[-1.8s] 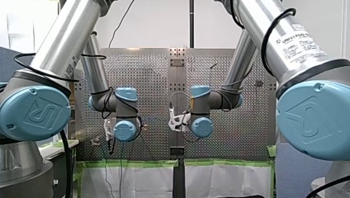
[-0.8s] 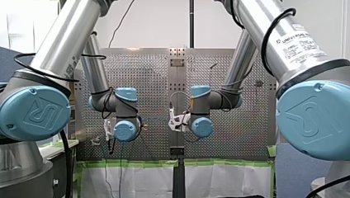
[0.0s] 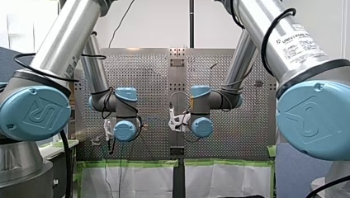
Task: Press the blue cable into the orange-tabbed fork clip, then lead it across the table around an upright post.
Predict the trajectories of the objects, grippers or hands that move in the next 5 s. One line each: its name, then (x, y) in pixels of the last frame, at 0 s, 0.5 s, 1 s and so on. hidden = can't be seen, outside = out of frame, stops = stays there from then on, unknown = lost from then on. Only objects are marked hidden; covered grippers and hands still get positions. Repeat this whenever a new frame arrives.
blue cable: (121, 159) (121, 159) (121, 159) (121, 159) (121, 159) (121, 159) (119, 161) (118, 162) (115, 161) stops
robot's left gripper: (137, 121) (137, 121) (137, 121) (137, 121) (137, 121) (137, 121) (137, 123) (138, 136) (137, 134) (132, 128) (130, 123)
robot's right gripper: (188, 117) (188, 117) (188, 117) (188, 117) (188, 117) (188, 116) (188, 117) (194, 129) (192, 126) (185, 104) (181, 106)

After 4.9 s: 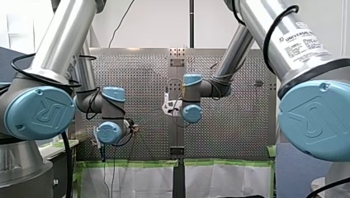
robot's left gripper: (130, 124) (132, 121) (128, 129) (130, 139) (130, 138) (129, 136) (123, 135) (125, 134) (126, 136) (123, 143) (123, 140)
robot's right gripper: (182, 104) (180, 117) (179, 126) (183, 140) (183, 139) (184, 138) (184, 137) (186, 138) (188, 144) stops

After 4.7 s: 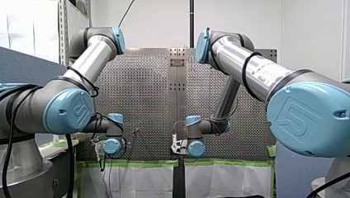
blue cable: (112, 164) (111, 162) (112, 162) (115, 161) (116, 161) (116, 162) (117, 162) (118, 162) (119, 163) stops
robot's left gripper: (123, 143) (123, 139) (125, 135) (126, 135) (127, 134) (127, 137) (126, 138) (127, 138) (126, 140) (127, 148) (126, 144)

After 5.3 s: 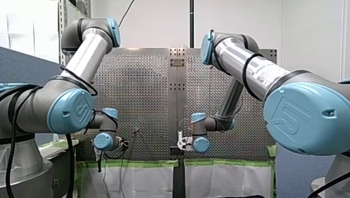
robot's left gripper: (126, 145) (127, 136) (129, 133) (130, 134) (130, 134) (130, 134) (130, 134) (132, 133) (136, 130) (140, 134) (141, 131)

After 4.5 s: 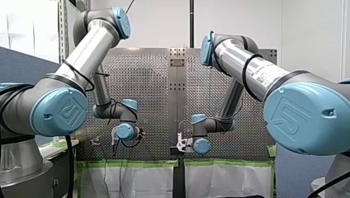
robot's left gripper: (140, 134) (141, 131) (144, 129) (145, 131) (144, 137) (146, 131) (144, 131) (144, 132) stops

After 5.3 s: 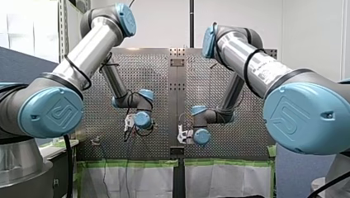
blue cable: (126, 157) (129, 152) (131, 149) (132, 145) (133, 143) (133, 140) (134, 138) (135, 137) (136, 135) (137, 134) (138, 131)
robot's left gripper: (151, 124) (155, 109) (158, 100) (158, 87) (159, 78) (160, 69) (163, 62) (165, 55) (167, 49) (177, 54) (180, 44)
robot's right gripper: (194, 135) (193, 118) (193, 101) (193, 86) (193, 77) (194, 67) (196, 57) (202, 52) (209, 47) (215, 46) (220, 47)

